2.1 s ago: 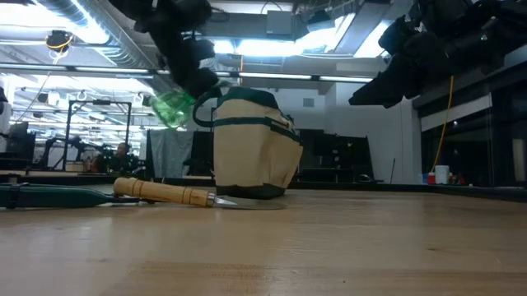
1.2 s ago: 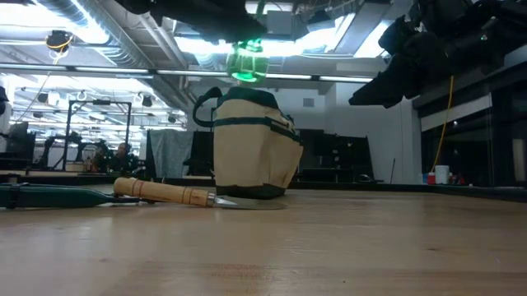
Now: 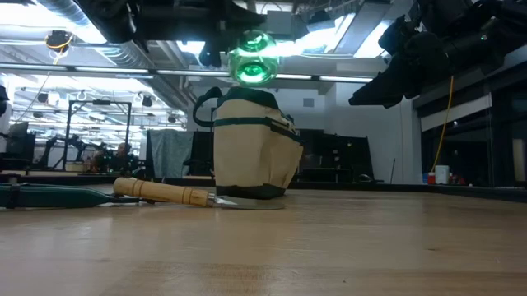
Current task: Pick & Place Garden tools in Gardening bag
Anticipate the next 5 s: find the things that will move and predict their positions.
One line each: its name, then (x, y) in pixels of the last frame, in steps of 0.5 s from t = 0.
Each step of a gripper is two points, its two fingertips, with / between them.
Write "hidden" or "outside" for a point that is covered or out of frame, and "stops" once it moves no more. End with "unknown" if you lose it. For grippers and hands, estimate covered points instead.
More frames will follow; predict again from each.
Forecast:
green spray bottle: (254, 52) (260, 77) (262, 87) (263, 98) (264, 108) (265, 108) (267, 112) (270, 130) stops
robot's left gripper: (261, 32)/(263, 22) (266, 68)/(271, 59) (262, 83)/(269, 76) (263, 88)/(270, 81) (275, 101)/(281, 98) (274, 100)/(282, 98) (265, 86)/(276, 84) (253, 108)/(262, 109) (233, 78)/(241, 75) (196, 90)/(202, 87) (166, 115)/(169, 115)

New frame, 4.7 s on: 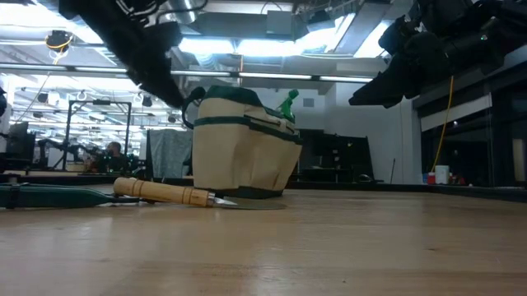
wooden-handled hand rake: hidden hidden hidden hidden hidden hidden (142, 166) (158, 128) (179, 83) (185, 60) (192, 46)
robot's left gripper: (179, 106)/(183, 105) (158, 122)/(160, 124) (150, 141)/(140, 149) (147, 172)/(129, 180) (140, 187)/(122, 193) (127, 190)/(122, 192) (139, 171)/(136, 173) (157, 131)/(156, 132) (179, 92)/(180, 92) (187, 65)/(189, 64) (195, 53)/(196, 51)

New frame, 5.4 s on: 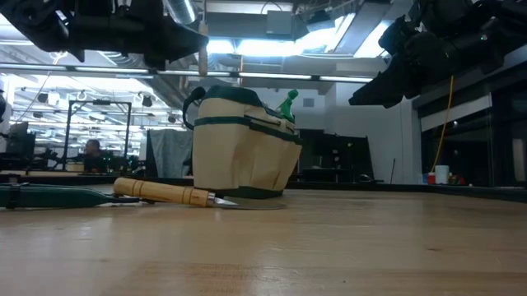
wooden-handled hand rake: (203, 36) (224, 35) (243, 41) (253, 72) (259, 82) (270, 69) (271, 72) (263, 90) (260, 99) (260, 111) (270, 139)
robot's left gripper: (207, 45)/(208, 42) (229, 35)/(229, 32) (247, 49)/(248, 45) (256, 88)/(258, 85) (258, 93)/(260, 90) (269, 84)/(270, 84) (267, 89)/(269, 88) (258, 105)/(261, 103) (253, 112)/(256, 110) stops

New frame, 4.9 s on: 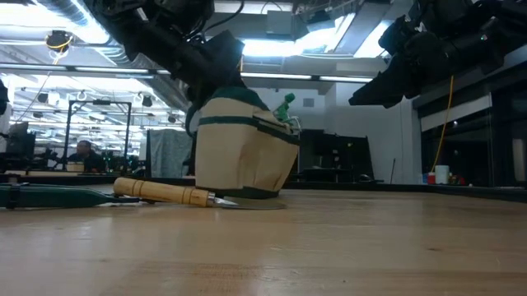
robot's left gripper: (251, 112)/(257, 109) (255, 88)/(261, 84) (247, 47)/(250, 39) (240, 46)/(243, 34) (232, 14)/outside (211, 12)/outside (206, 57)/(203, 34) (177, 98)/(177, 80) (174, 102)/(173, 85) (169, 102)/(169, 84) (114, 113)/(112, 91)

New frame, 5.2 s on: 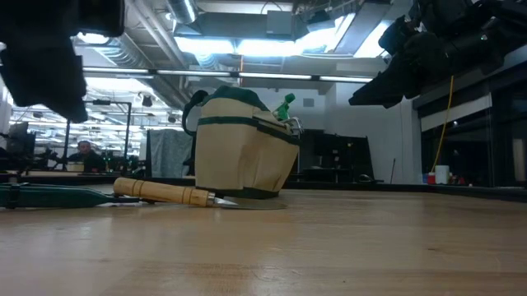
dark green pruning shears: (64, 197) (64, 197) (64, 197) (69, 191) (95, 165) (121, 138) (169, 98) (220, 37) (221, 2) (251, 2) (255, 16)
wooden-handled trowel: (196, 196) (196, 196) (196, 196) (196, 196) (197, 200) (197, 203) (207, 204) (227, 203) (233, 202) (224, 201) (219, 201)
robot's left gripper: (86, 119)/(82, 97) (91, 120)/(90, 106) (73, 184)/(71, 182) (70, 202)/(70, 204) (67, 203)/(67, 204) (98, 156)/(98, 155) (160, 107)/(160, 105) (225, 21)/(224, 16) outside outside (282, 15)/(282, 13)

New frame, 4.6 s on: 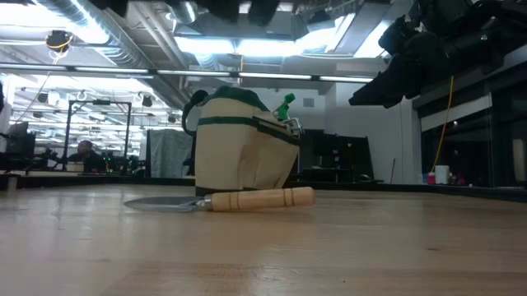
dark green pruning shears: (251, 2) (256, 21) (247, 43) (235, 61) (224, 74) (220, 81) (222, 91) hidden hidden hidden hidden
robot's left gripper: outside (281, 21)/(281, 19) (272, 42)/(273, 41) (262, 64)/(264, 62) (250, 83)/(252, 81) (245, 84)/(248, 82) (244, 87)/(247, 84) (242, 91)/(248, 85) (251, 83)/(259, 75) (268, 50)/(272, 40) (269, 27)/(269, 14)

